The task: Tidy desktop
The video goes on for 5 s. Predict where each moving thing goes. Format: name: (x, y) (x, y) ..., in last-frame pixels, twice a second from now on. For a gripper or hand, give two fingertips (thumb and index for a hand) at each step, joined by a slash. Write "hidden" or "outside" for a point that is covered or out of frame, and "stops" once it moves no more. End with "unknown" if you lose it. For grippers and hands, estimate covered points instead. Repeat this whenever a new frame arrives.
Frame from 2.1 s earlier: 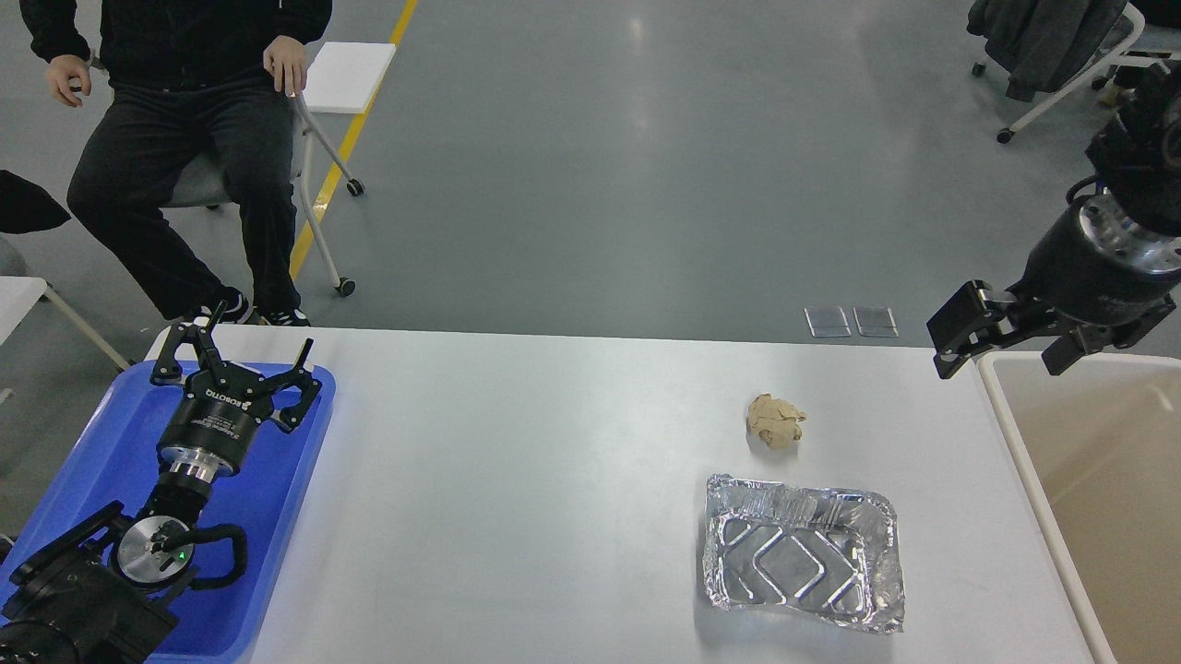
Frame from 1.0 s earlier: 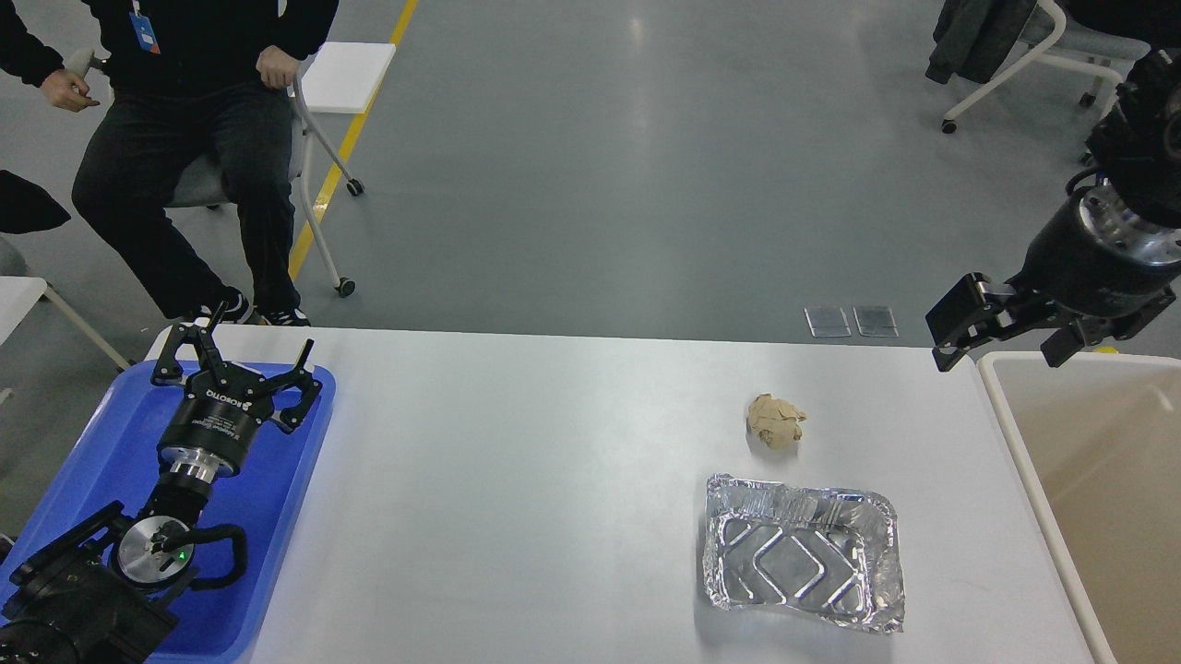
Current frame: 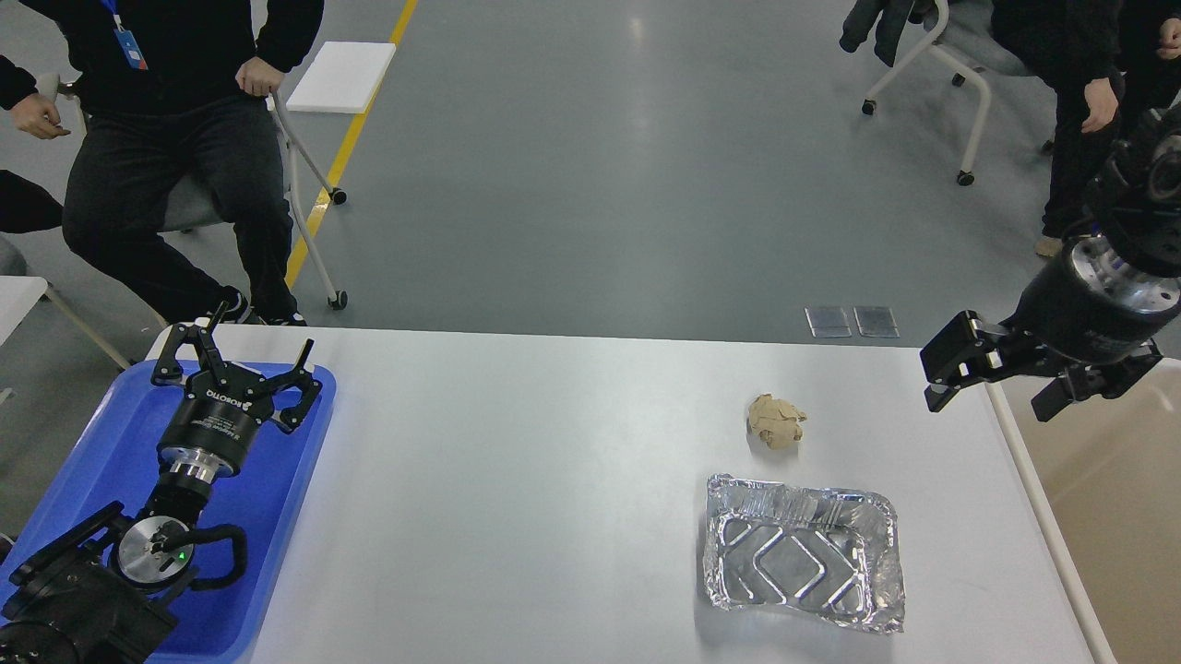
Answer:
aluminum foil tray: (803, 553) (803, 553) (803, 553) (803, 553) (803, 553) (810, 554) (823, 555) (833, 537) (845, 488) (871, 444) (916, 426)
human hand on the left: (59, 120)/(57, 135) (57, 102)/(56, 115) (66, 109)/(63, 122) (69, 106)/(65, 119) (69, 100)/(63, 114) (69, 95)/(61, 110) (76, 94)/(69, 108) stops
robot's right gripper: (918, 393)/(1013, 404) (912, 475)/(1001, 496) (870, 498)/(944, 527) (849, 518)/(918, 541) (826, 536)/(884, 556) (889, 564)/(889, 564) (901, 565)/(901, 565) (901, 534)/(901, 534) (914, 469)/(914, 469) (957, 423)/(957, 423) (1000, 407)/(1000, 407)

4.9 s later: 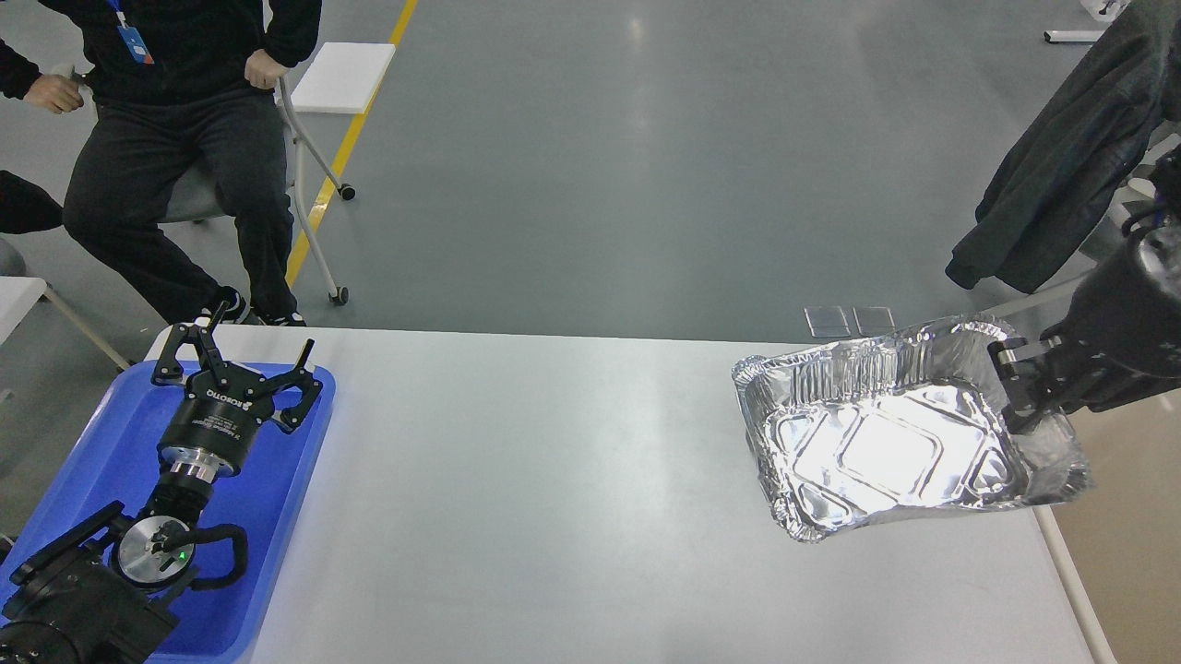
aluminum foil tray: (906, 428) (970, 415) (1070, 433) (1140, 453) (1171, 462) (1174, 466) (1176, 469) (1113, 531) hidden hidden hidden
robot's right gripper: (992, 407)/(992, 407) (1057, 412)/(1057, 412) (1168, 455)/(1168, 455) outside outside outside outside outside outside (1147, 448)/outside (1058, 441)/(1132, 503)

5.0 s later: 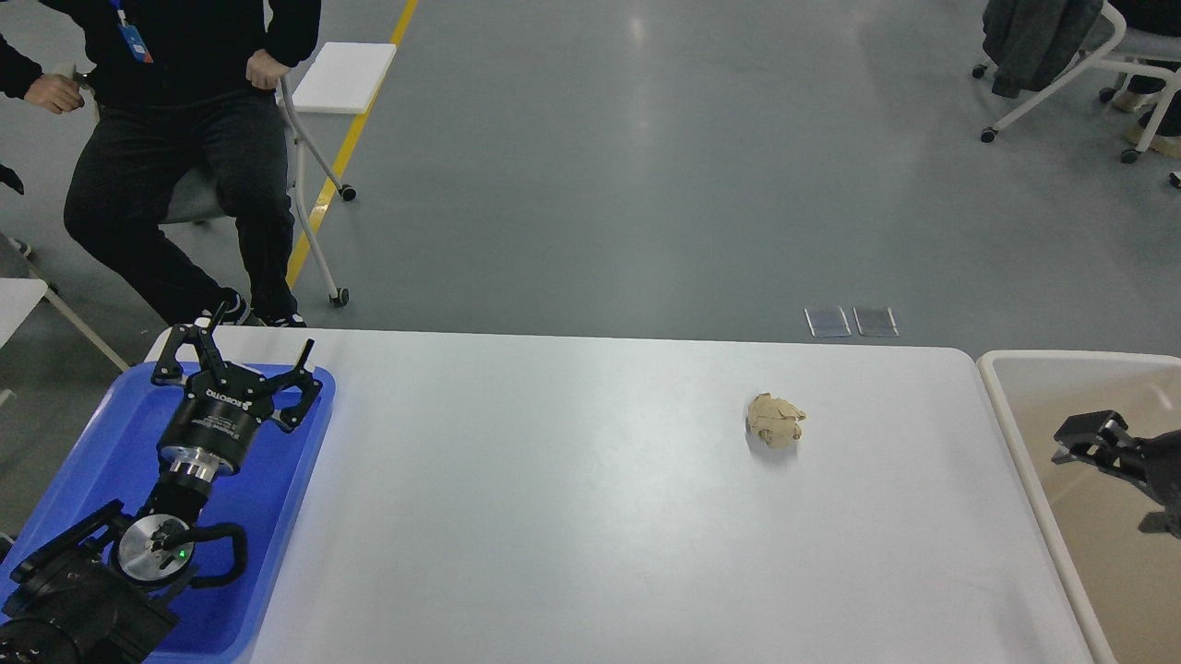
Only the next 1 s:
robot's right gripper: (1060, 441)/(1134, 503) (1004, 435)/(1102, 467) (926, 400)/(1026, 410)

